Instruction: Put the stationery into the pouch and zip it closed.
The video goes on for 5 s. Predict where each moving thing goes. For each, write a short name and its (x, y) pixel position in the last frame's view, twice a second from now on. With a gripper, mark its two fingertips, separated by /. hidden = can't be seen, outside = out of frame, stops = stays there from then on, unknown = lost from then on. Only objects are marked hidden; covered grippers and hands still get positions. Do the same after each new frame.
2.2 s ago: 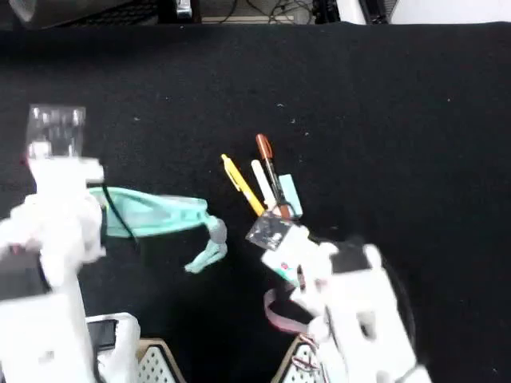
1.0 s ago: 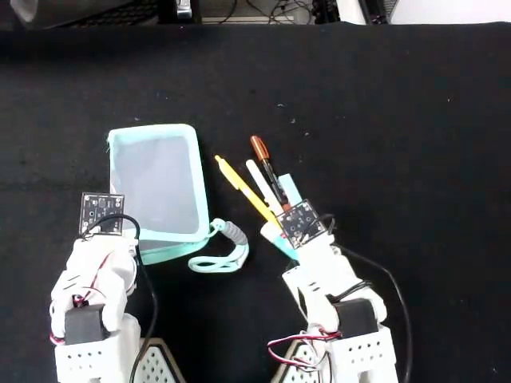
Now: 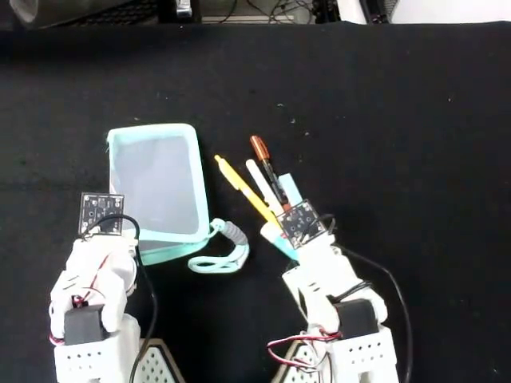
teal glue stick with white cap: (283, 243) (283, 243) (283, 243) (283, 243) (283, 243) (283, 243) (283, 243) (283, 239) (282, 234) (283, 229) (287, 223)
left gripper: (117, 233)/(128, 235) (117, 233)/(128, 235) (117, 233)/(128, 235) (117, 233)/(128, 235) (117, 233)/(128, 235) (117, 233)/(128, 235) (117, 233)/(128, 235) (112, 225)/(123, 230) (105, 215)/(117, 224) (101, 209)/(113, 221) (101, 209)/(113, 221)
right gripper: (287, 259)/(301, 243) (287, 259)/(301, 243) (287, 259)/(301, 243) (287, 259)/(301, 243) (287, 259)/(301, 243) (287, 259)/(301, 243) (287, 259)/(301, 243) (287, 255)/(300, 239) (286, 250)/(299, 234) (286, 245)/(300, 229) (287, 238)/(303, 223)

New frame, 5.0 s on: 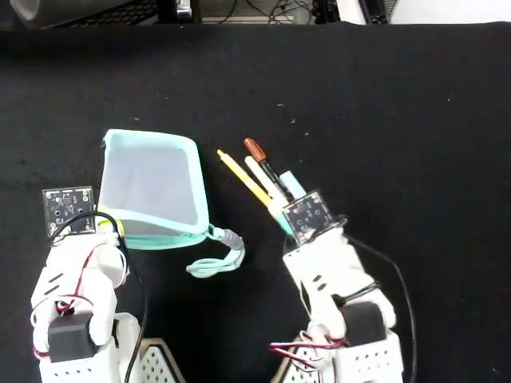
mint mesh zipper pouch: (152, 191) (152, 191) (152, 191) (152, 191) (152, 191) (152, 191) (152, 191) (149, 199) (162, 198) (181, 194) (199, 190)
teal glue stick with white cap: (287, 223) (306, 209) (356, 247) hidden hidden hidden (336, 255) hidden hidden hidden (207, 186)
left gripper: (101, 209)/(113, 221) (101, 209)/(113, 221) (101, 209)/(113, 221) (102, 209)/(114, 221) (102, 209)/(114, 221) (102, 209)/(114, 221) (102, 209)/(114, 221) (99, 209)/(111, 222) (112, 198)/(122, 209) (129, 184)/(137, 191) (145, 170)/(152, 174)
right gripper: (287, 238)/(303, 223) (302, 226)/(320, 210) (352, 255)/(363, 238) (343, 258)/(357, 241) (334, 257)/(351, 242) (330, 258)/(349, 244) (330, 264)/(348, 251) (327, 252)/(344, 238) (286, 233)/(305, 215) (236, 213)/(257, 190) (187, 192)/(208, 165)

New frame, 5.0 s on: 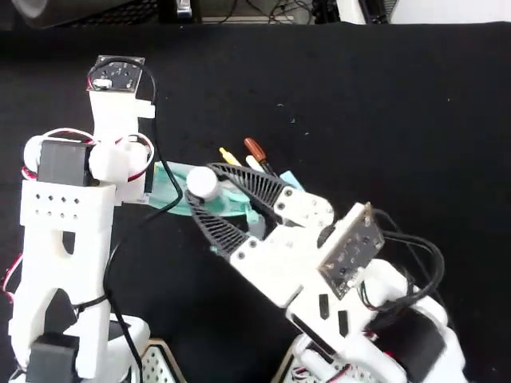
mint mesh zipper pouch: (199, 190) (199, 189) (198, 189) (199, 189) (200, 190) (200, 190) (194, 195) (181, 194) (170, 187) stops
teal glue stick with white cap: (207, 186) (202, 182) (198, 179) (191, 180) (184, 188) (184, 188) hidden hidden hidden hidden hidden
left gripper: (145, 170)/(152, 174) (146, 170)/(153, 174) (147, 170)/(154, 174) (149, 169)/(155, 173) (150, 168)/(157, 171) (150, 168)/(157, 171) (146, 175)/(153, 179) (129, 183)/(138, 184) (107, 171)/(115, 167) (104, 147)/(113, 144) (111, 151)/(119, 150)
right gripper: (187, 192)/(208, 165) (183, 187)/(204, 163) (179, 182)/(200, 160) (195, 193)/(221, 160) (230, 221)/(266, 167) (214, 233)/(252, 189) (207, 222)/(227, 196) (203, 214)/(211, 199) (200, 213)/(207, 202) stops

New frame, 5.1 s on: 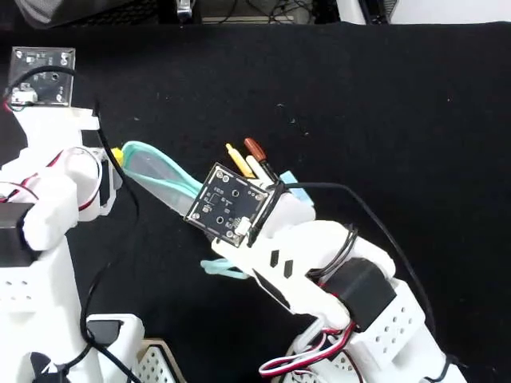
mint mesh zipper pouch: (172, 186) (172, 187) (173, 186) (172, 185) (153, 186) (150, 188) (147, 190) stops
light blue eraser: (297, 191) (297, 191) (297, 191) (297, 191) (297, 191) (297, 191) (297, 191) (297, 191) (296, 190) (299, 185) (319, 182)
left gripper: (112, 152)/(121, 151) (126, 149)/(135, 150) (129, 148)/(137, 150) (132, 148)/(145, 154) (113, 168)/(121, 171) (106, 174)/(114, 177) (99, 180)/(107, 182) (93, 185)/(100, 188) stops
right gripper: (200, 214)/(208, 203) (200, 214)/(208, 203) (201, 215)/(208, 204) (200, 215)/(207, 203) (182, 204)/(188, 192) (215, 200)/(227, 187) (249, 196)/(266, 182) (282, 191)/(305, 177) (283, 189)/(303, 177) (290, 186)/(304, 176) (310, 184)/(324, 173)

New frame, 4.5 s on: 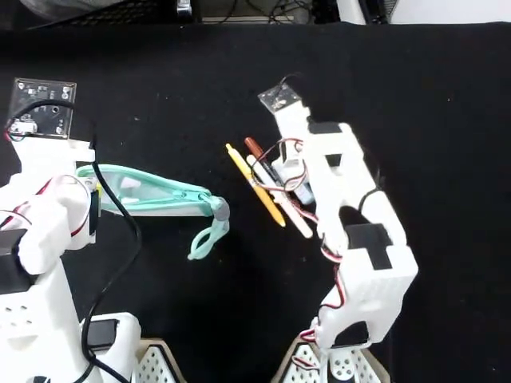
light blue eraser: (299, 185) (319, 182) hidden (327, 188) (328, 188) (330, 192) (322, 165) (248, 178) (171, 192) (149, 194) (147, 203)
right gripper: (290, 186)/(304, 176) (310, 184)/(324, 173) (311, 191)/(332, 176) (316, 191)/(334, 177) (319, 192)/(335, 181) (321, 195)/(336, 185) (313, 169)/(328, 157) (235, 187)/(252, 164) (156, 202)/(174, 174) (139, 198)/(159, 162) (152, 201)/(182, 146)

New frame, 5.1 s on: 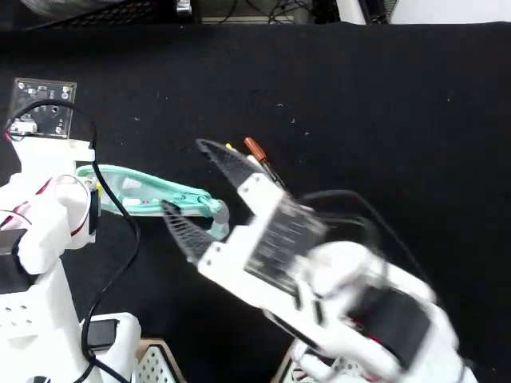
black marker with brown cap: (275, 177) (275, 177) (275, 177) hidden hidden hidden hidden hidden (342, 198) (289, 194) (219, 193)
right gripper: (161, 201)/(196, 140) (271, 188)/(302, 164) (259, 171)/(283, 155) (254, 159)/(270, 149) (279, 158)/(293, 149) (312, 159)/(326, 150) (323, 161)/(336, 153) (328, 165)/(341, 156) (313, 167)/(326, 157) (259, 172)/(273, 157) (194, 182)/(207, 162)

